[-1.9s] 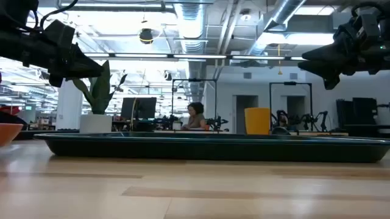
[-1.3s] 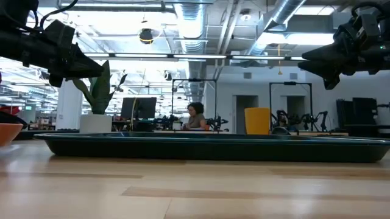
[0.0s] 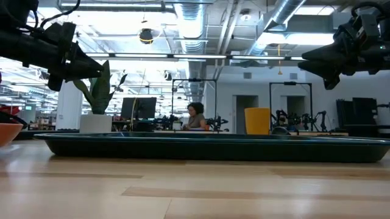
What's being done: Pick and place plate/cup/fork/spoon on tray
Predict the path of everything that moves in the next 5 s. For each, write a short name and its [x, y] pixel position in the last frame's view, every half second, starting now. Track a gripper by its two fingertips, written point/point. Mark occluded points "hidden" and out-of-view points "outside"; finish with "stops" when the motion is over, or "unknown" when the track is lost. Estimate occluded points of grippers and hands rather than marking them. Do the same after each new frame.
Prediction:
orange-red plate: [5, 134] [5, 134] [5, 134] [5, 134] [5, 134] [5, 134] [5, 134] [5, 134] [5, 116] [50, 38] [123, 44]
robot's left gripper: [101, 75]/[103, 70] [104, 67]/[106, 60] [105, 50]/[106, 38] [110, 9]/outside [100, 36]/[102, 11] [39, 87]/[28, 64] outside outside outside outside [104, 60]/[104, 60]
robot's right gripper: [301, 59]/[298, 69] [300, 56]/[297, 70] [299, 55]/[298, 70] [305, 17]/[301, 33] [283, 6]/[282, 25] [272, 17]/[270, 37] [256, 13]/[254, 36] [250, 10]/[247, 35] [250, 11]/[247, 35] [247, 18]/[246, 42] [209, 21]/[212, 44]

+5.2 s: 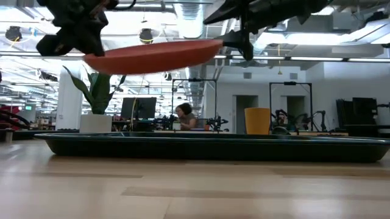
orange-red plate: [153, 57] [158, 57] [163, 58] [166, 101] [149, 115] [146, 121] [147, 126] [148, 130] stops
robot's left gripper: [105, 63]/[105, 63] [110, 61]/[110, 61] [113, 59]/[118, 52] [105, 63]/[116, 48] [108, 58]/[119, 45] [109, 58]/[120, 45] [109, 58]/[120, 45] stops
robot's right gripper: [205, 25]/[209, 45] [200, 48]/[205, 62] [208, 68]/[209, 69] [214, 104]/[214, 105] [199, 114]/[200, 115] [194, 119]/[196, 121] [196, 118]/[206, 130] [212, 89]/[221, 101] [253, 90]/[265, 94] [264, 95]/[276, 98] [262, 115]/[273, 116]

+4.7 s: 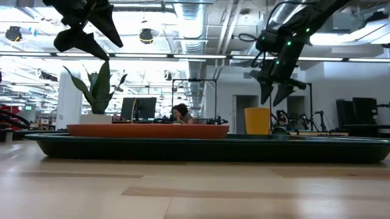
yellow cup: [257, 123] [261, 121] [236, 104] [194, 85] [164, 98] [145, 108] [144, 112] [144, 115] stops
robot's left gripper: [110, 59]/[121, 47] [109, 60]/[121, 47] [108, 60]/[120, 47] [93, 63]/[105, 51] [84, 65]/[96, 54] [83, 66]/[95, 55] [83, 66]/[95, 55] [84, 65]/[97, 55] stops
robot's right gripper: [260, 104]/[273, 106] [266, 117]/[269, 118] [254, 80]/[254, 80] [195, 79]/[195, 79] [159, 87]/[159, 88] [155, 105]/[156, 105] [154, 108]/[155, 109] [151, 106]/[159, 110] [158, 86]/[165, 91] [216, 103]/[223, 105] [234, 115]/[244, 118]

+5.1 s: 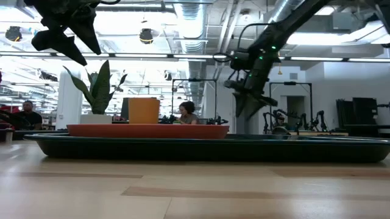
fork with pink handle: hidden hidden hidden [227, 133] [238, 100] [256, 110] [274, 120] [260, 131] [257, 138] [262, 141] [262, 141]
robot's right gripper: [235, 116]/[245, 120] [235, 129]/[245, 133] [235, 136]/[240, 138] [241, 125]/[242, 125] [265, 89]/[265, 89] [275, 71]/[275, 71] [279, 94]/[279, 94] [276, 117]/[274, 118] [272, 119]/[267, 121] [259, 101]/[252, 109] [257, 101]/[260, 108]

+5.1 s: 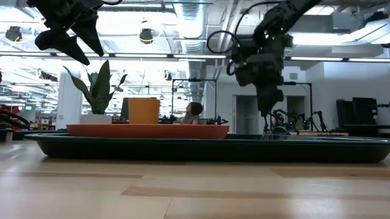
fork with pink handle: [262, 141] [262, 141] [262, 141] [262, 139] [262, 137] [262, 135] [267, 126] [279, 127] [280, 132] [273, 135] [266, 138]
robot's right gripper: [260, 110]/[264, 116] [265, 124]/[269, 130] [261, 126]/[265, 132] [267, 134]/[271, 139] [268, 135]/[269, 137] [272, 128]/[272, 128] [265, 103]/[265, 103] [267, 101]/[267, 101] [267, 122]/[267, 122] [258, 123]/[258, 124] [255, 125]/[254, 126]

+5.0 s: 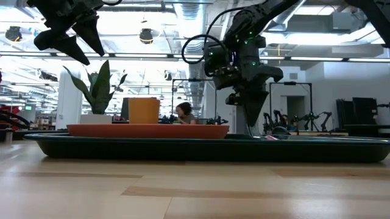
spoon with yellow handle: hidden hidden hidden hidden hidden hidden hidden hidden [183, 119] [183, 69] [182, 1]
robot's left gripper: [90, 64]/[103, 56] [90, 64]/[103, 56] [90, 64]/[103, 56] [91, 64]/[105, 55] [155, 60]/[163, 54] [187, 104]/[193, 101] [180, 131]/[185, 132] [177, 140]/[180, 140] [179, 135]/[180, 135] [203, 70]/[203, 68] outside
robot's right gripper: [255, 125]/[254, 125] [253, 127]/[251, 129] [238, 111]/[237, 114] [207, 93]/[209, 95] [234, 59]/[236, 66] [260, 29]/[261, 39] [268, 22]/[268, 33] [267, 23]/[268, 34] [269, 23]/[271, 34] [273, 8]/[271, 20] outside

